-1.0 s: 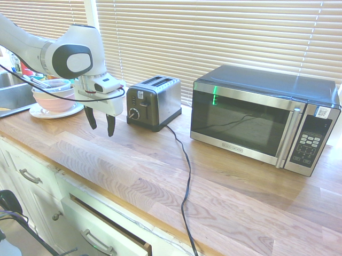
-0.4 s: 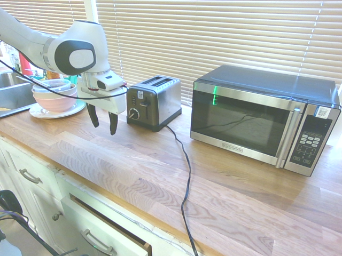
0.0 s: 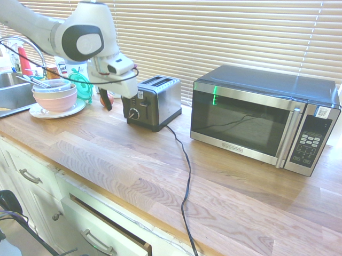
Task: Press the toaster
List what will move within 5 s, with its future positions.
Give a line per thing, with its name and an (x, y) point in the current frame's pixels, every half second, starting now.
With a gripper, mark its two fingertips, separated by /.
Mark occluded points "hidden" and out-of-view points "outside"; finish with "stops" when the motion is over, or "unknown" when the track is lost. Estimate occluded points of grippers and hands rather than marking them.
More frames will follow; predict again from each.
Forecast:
black toaster lever: (144, 105) (144, 105) (144, 105) (144, 105) (144, 105) (144, 105) (144, 106) (144, 109) (144, 112) (144, 114) (144, 116)
gripper: (127, 114)/(112, 107) (142, 97)/(126, 91) (148, 99)/(133, 92) (147, 98)/(134, 93) (143, 99)/(136, 96) (146, 98)/(144, 98) (143, 99)/(143, 99) (142, 106)/(142, 106) (147, 108)/(147, 108) (145, 111)/(145, 111) (142, 111)/(142, 111)

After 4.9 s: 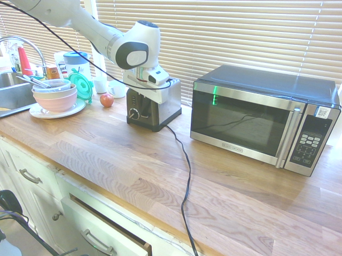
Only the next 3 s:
gripper: (143, 111)/(143, 111) (141, 112)/(141, 112) (143, 98)/(143, 98) (109, 125)/(109, 125) (108, 127)/(108, 127) (101, 127)/(100, 127) (105, 130)/(96, 126)

